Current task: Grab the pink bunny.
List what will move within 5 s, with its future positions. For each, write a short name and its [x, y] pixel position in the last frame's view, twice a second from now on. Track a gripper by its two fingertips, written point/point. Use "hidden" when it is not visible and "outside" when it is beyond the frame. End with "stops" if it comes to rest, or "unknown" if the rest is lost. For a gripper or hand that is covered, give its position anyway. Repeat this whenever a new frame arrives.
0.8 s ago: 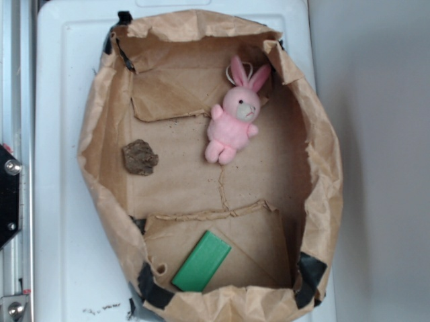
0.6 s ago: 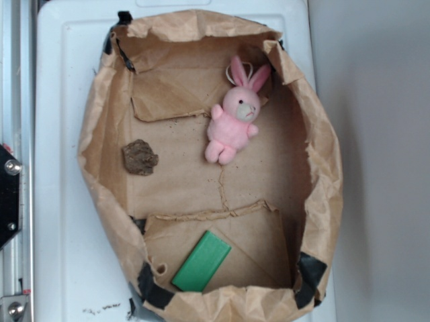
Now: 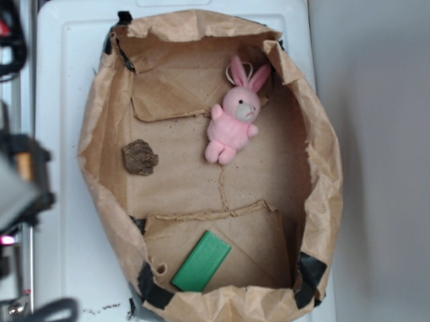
black robot gripper: outside [161, 119]/[176, 213] [190, 111]/[213, 194] [205, 106]/[233, 182] [205, 106]/[233, 181] [194, 115]/[230, 180] [209, 112]/[249, 169] [220, 101]/[264, 153] [216, 101]/[261, 149] [217, 110]/[248, 143] [219, 115]/[243, 142]

